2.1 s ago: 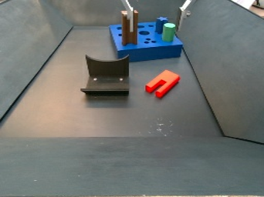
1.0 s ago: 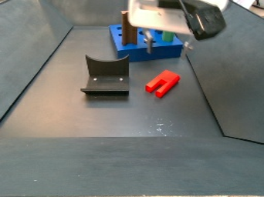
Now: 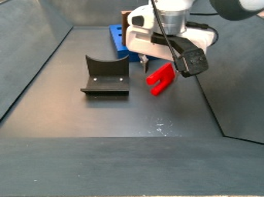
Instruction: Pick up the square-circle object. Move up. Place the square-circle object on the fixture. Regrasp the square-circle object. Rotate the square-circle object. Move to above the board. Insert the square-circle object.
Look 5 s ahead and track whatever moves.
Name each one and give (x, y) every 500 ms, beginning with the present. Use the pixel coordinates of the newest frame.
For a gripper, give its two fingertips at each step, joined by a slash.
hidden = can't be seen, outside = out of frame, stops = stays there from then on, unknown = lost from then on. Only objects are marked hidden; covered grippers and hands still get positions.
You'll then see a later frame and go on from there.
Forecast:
red two-pronged square-circle block: (162, 78) (159, 80) (158, 81) (159, 81) (159, 81) (160, 80) (161, 72) (162, 63) (163, 52) (166, 34) (165, 22)
gripper: (147, 72)/(173, 79) (153, 73)/(179, 81) (150, 74)/(175, 82) (158, 75)/(169, 79) (158, 75)/(169, 79) (159, 76)/(170, 80) (159, 71)/(170, 75) (161, 61)/(173, 65) (162, 47)/(175, 51) (165, 31)/(179, 34) (163, 19)/(178, 22)

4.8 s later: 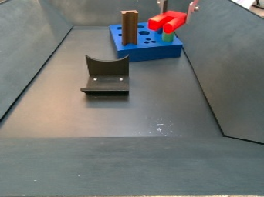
red two-pronged square-circle block: (168, 21) (159, 22) (148, 23) (135, 25) (118, 25) (104, 26) (106, 37) (107, 63) (107, 68) stops
gripper: (167, 20)/(182, 23) (153, 20)/(169, 21) (139, 21)/(155, 21) (127, 21)/(144, 21) (112, 20)/(128, 21) (97, 18)/(113, 19) (99, 27)/(114, 27) (100, 54)/(114, 53) (100, 62)/(113, 62) (91, 60)/(121, 59) (87, 38)/(119, 37)

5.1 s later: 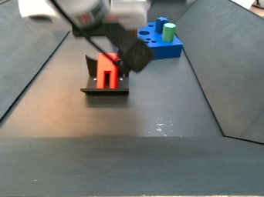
gripper: (85, 32)/(119, 32) (85, 10)/(119, 8) (87, 6)/(121, 4) (87, 8)/(121, 4) (87, 9)/(122, 5) (87, 8)/(123, 5) (87, 6)/(124, 4) (86, 5)/(124, 3) (91, 25)/(126, 22) (93, 47)/(126, 45) (95, 64)/(125, 61)

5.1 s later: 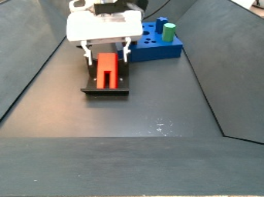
red two-pronged square-circle block: (107, 70) (109, 68) (117, 60) (130, 41) (146, 19) (166, 4) (173, 3) (166, 6) (168, 7) (172, 5) (172, 5)
gripper: (95, 66)/(124, 64) (100, 67)/(118, 66) (110, 58)/(124, 57) (123, 39)/(138, 37) (136, 16)/(153, 15) outside outside outside outside outside outside

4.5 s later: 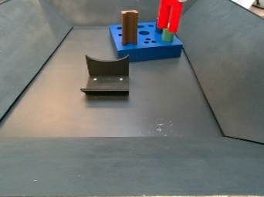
red two-pronged square-circle block: (172, 5) (172, 5) (173, 6) (174, 6) (174, 7) (173, 7) (172, 8) (172, 13) (169, 32) (166, 51) (164, 62)
gripper: outside outside outside outside outside outside outside (180, 4)/(163, 4) (175, 29)/(160, 29) (172, 47)/(158, 47) (169, 61)/(156, 61)

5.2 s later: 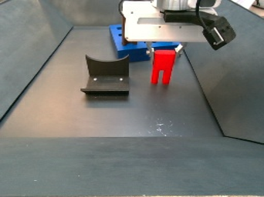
gripper: (169, 63)/(156, 63) (177, 58)/(147, 58) (182, 39)/(150, 39) (180, 37)/(152, 41) (177, 35)/(155, 44) (172, 34)/(160, 45) (167, 33)/(166, 47) (161, 33)/(172, 47) (157, 34)/(177, 46) (153, 35)/(181, 44) (151, 37)/(183, 42)

